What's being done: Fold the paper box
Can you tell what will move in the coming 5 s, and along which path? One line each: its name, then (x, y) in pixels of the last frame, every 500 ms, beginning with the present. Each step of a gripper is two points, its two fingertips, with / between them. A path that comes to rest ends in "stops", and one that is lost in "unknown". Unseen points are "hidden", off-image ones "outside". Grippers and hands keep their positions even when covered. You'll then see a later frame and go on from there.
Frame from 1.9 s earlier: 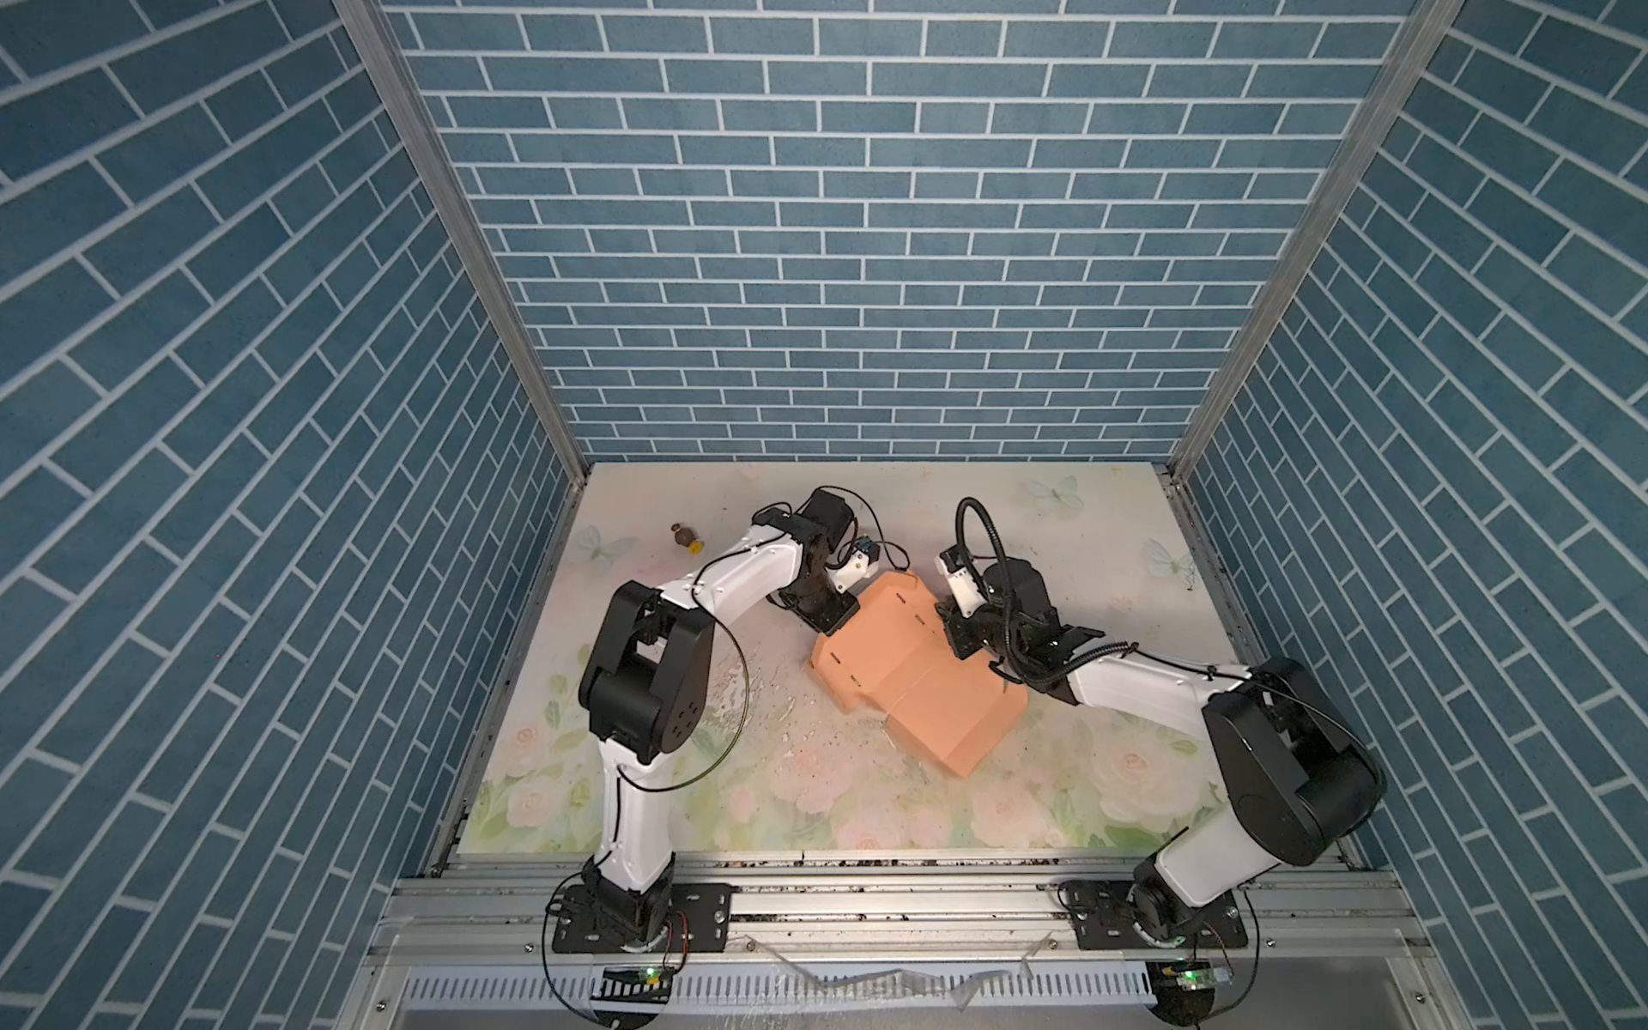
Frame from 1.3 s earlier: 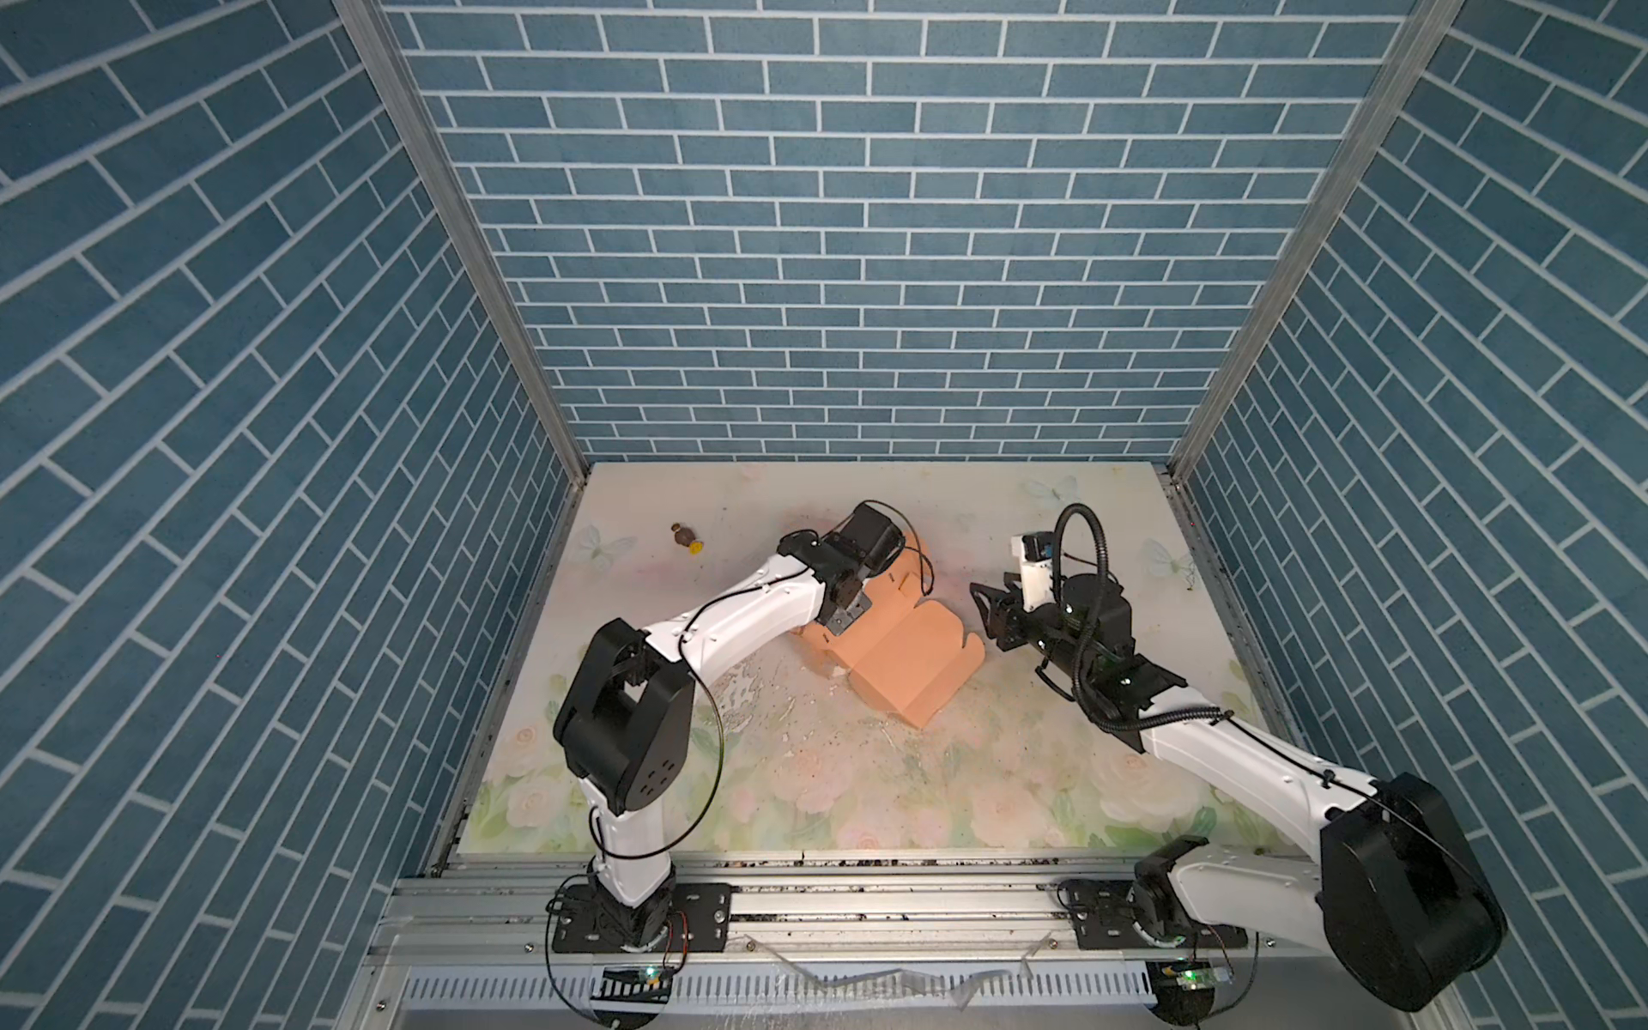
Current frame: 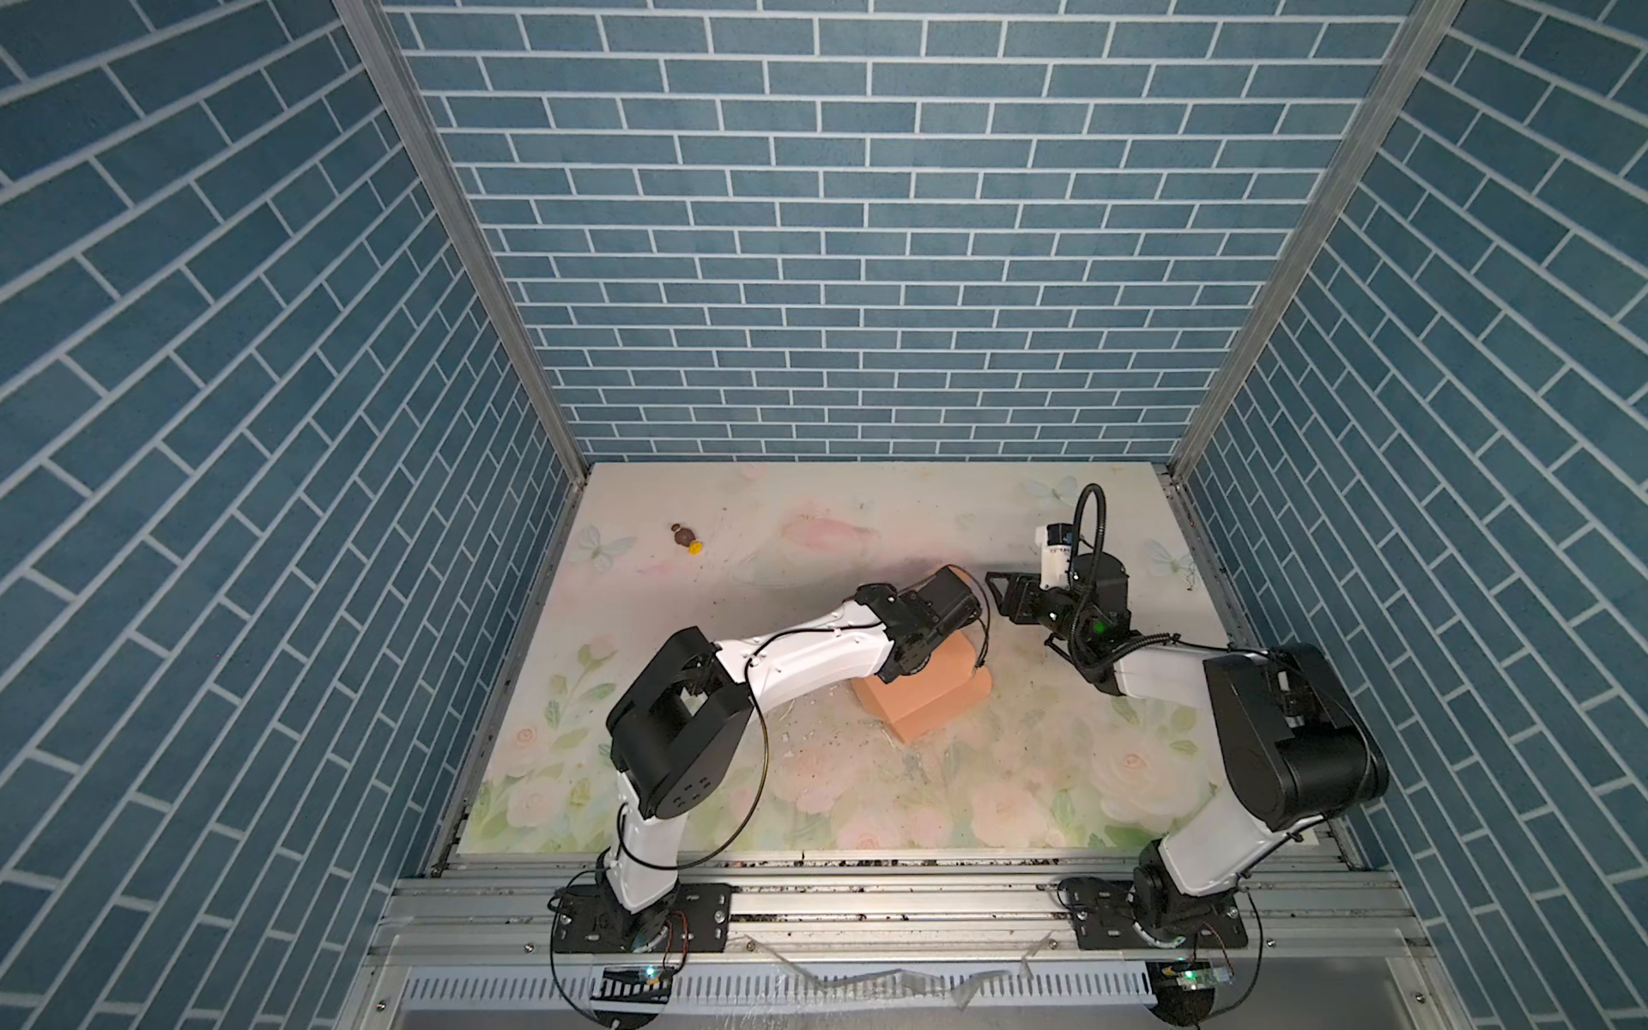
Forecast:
salmon paper box: (919, 662) (919, 662) (922, 662) (924, 661) (926, 660) (931, 661) (934, 664) (947, 662) (952, 664) (947, 671) (943, 674)
robot's right gripper: (986, 576)/(1012, 577) (962, 585)/(986, 585) (947, 615)/(969, 609) (952, 605)/(971, 599) (954, 590)/(955, 590) (962, 598)/(963, 598) (958, 603)/(958, 603) (965, 584)/(965, 584) (970, 581)/(970, 581) (969, 604)/(970, 604) (960, 609)/(961, 609)

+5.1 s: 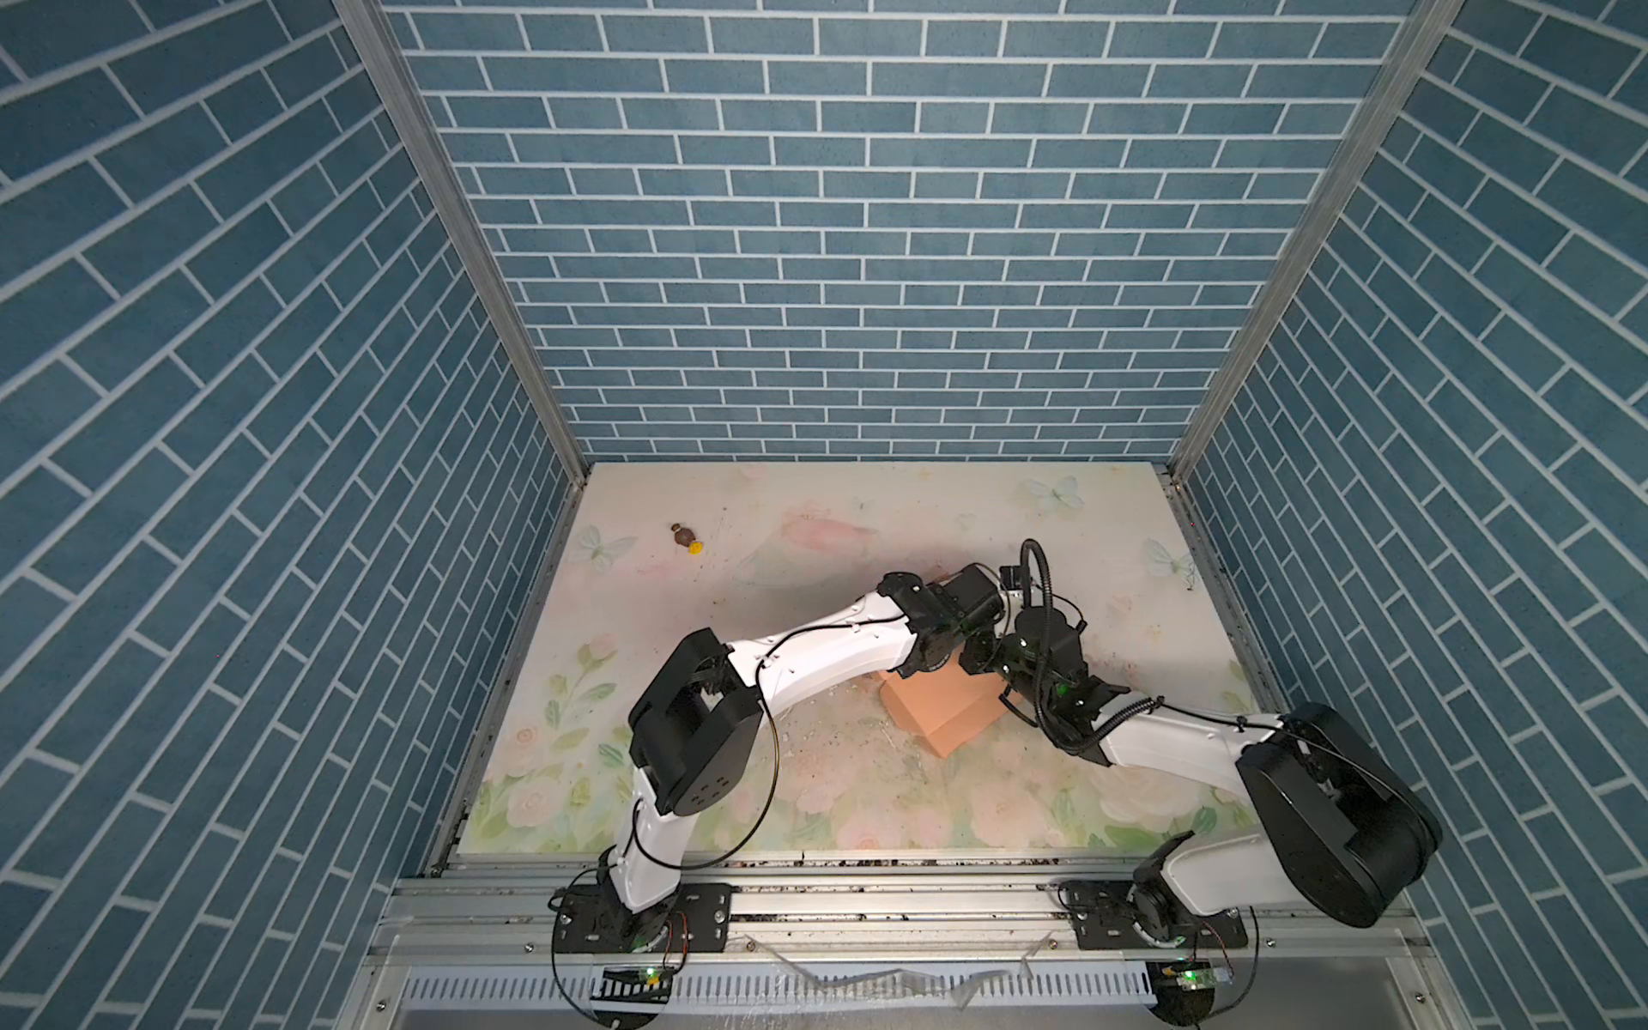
robot's right gripper: (959, 615)/(960, 615) (957, 633)/(958, 633) (976, 639)/(995, 636) (1000, 623)/(1018, 622) (973, 642)/(991, 637) (955, 627)/(972, 619) (945, 635)/(964, 624) (949, 638)/(970, 625) (953, 640)/(974, 626) (948, 632)/(968, 618) (955, 642)/(977, 628)

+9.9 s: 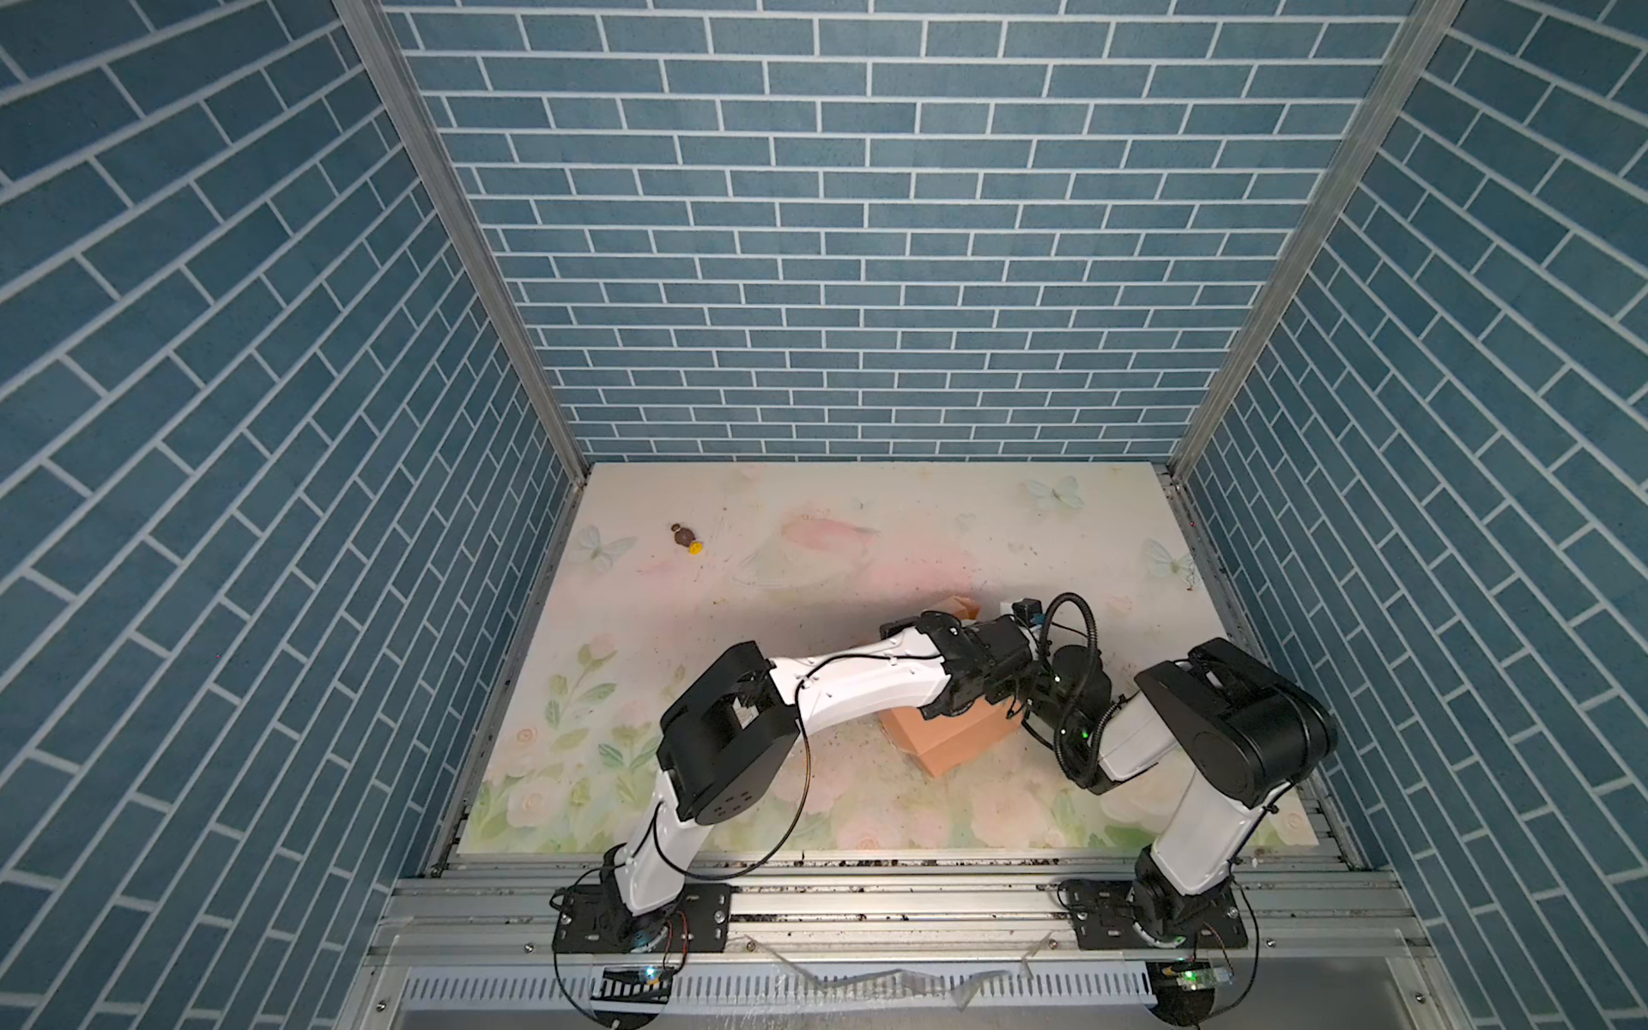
robot's right gripper: (962, 638)/(975, 632) (972, 636)/(973, 636) (975, 639)/(975, 639) (977, 649)/(992, 644) (975, 651)/(992, 646) (984, 647)/(1011, 638) (1005, 633)/(1032, 629) (990, 578)/(1014, 576) (976, 605)/(997, 604) (983, 631)/(1004, 630) (980, 647)/(998, 641)

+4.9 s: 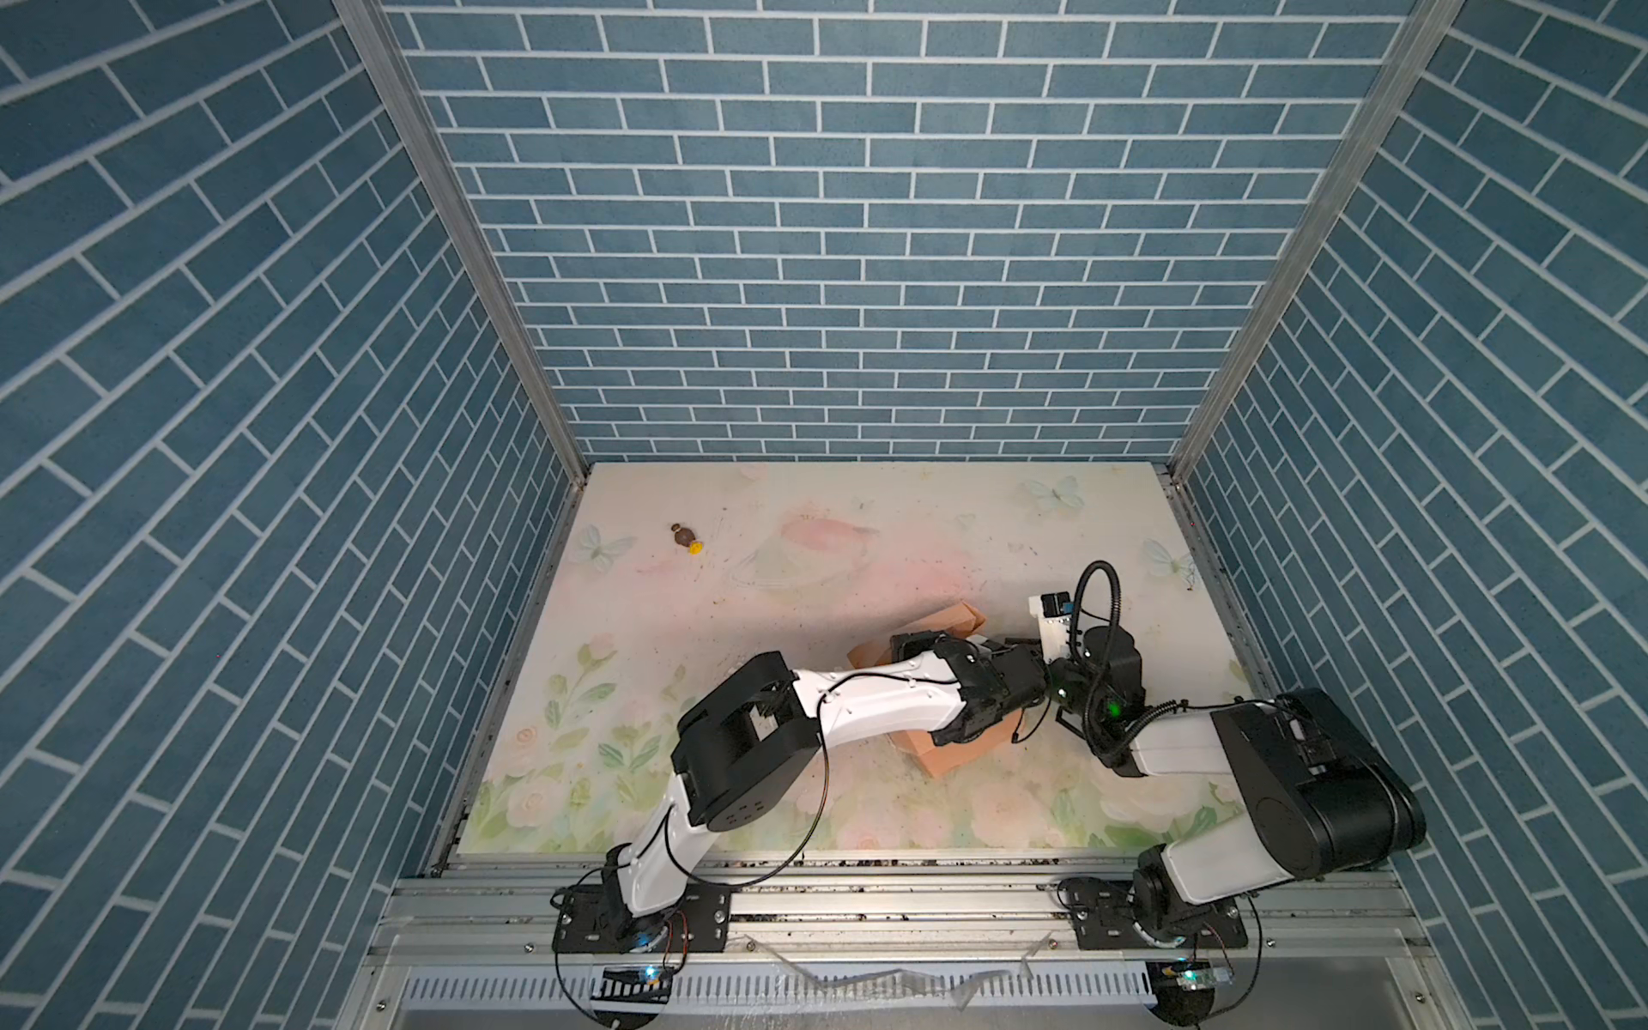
robot's right gripper: (983, 648)/(1002, 643) (971, 643)/(988, 634) (964, 639)/(978, 630) (957, 634)/(975, 624) (955, 633)/(969, 624) (955, 631)/(966, 623) (950, 622)/(971, 610) (954, 620)/(966, 613) (965, 634)/(985, 625) (967, 632)/(980, 627) (968, 631)/(970, 630)

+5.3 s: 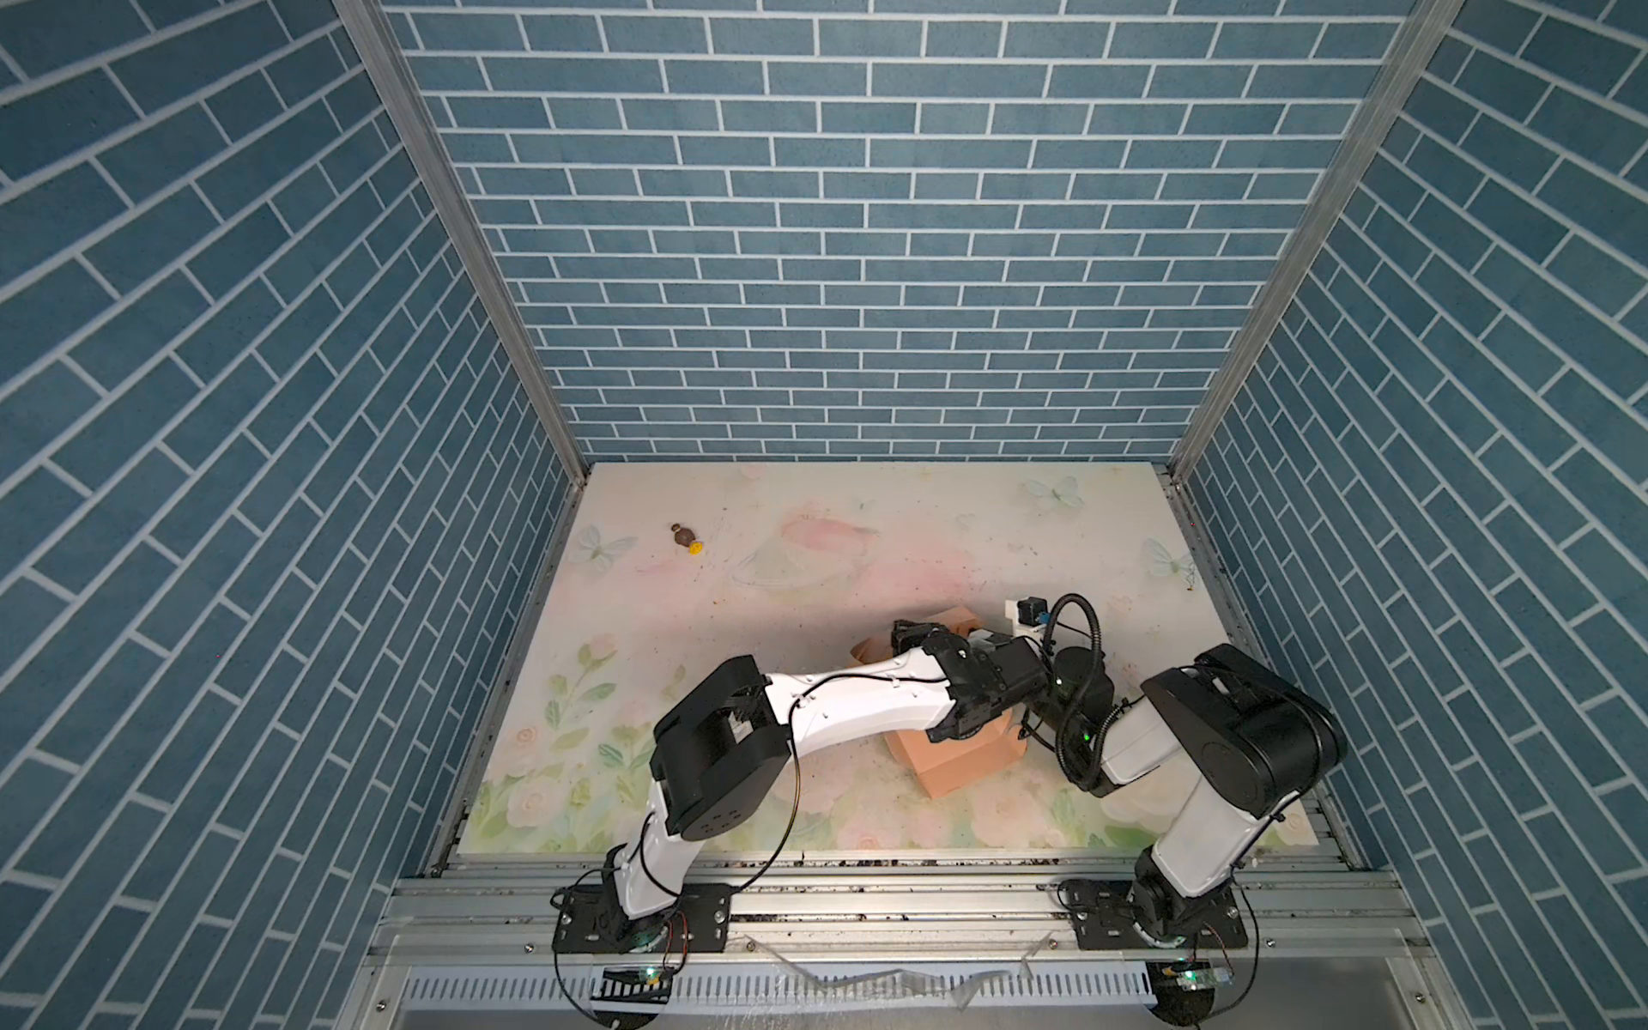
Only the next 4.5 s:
salmon paper box: (948, 708) (960, 724) (973, 749) (971, 765) (969, 760) (965, 756) (958, 752) stops
robot's left gripper: (899, 623)/(901, 652) (854, 560)/(887, 593) (810, 639)/(852, 653) (813, 689)/(851, 695) (838, 703)/(873, 707) (865, 703)/(897, 707) (869, 707)/(899, 711) (837, 721)/(866, 723) (807, 732)/(836, 730) (823, 717)/(850, 717)
robot's right gripper: (971, 632)/(972, 632) (1002, 612)/(1003, 612) (1021, 675)/(1023, 675) (1014, 698)/(1015, 699) (1013, 704)/(1015, 704) (1010, 695)/(1011, 695) (1001, 685)/(1002, 685) stops

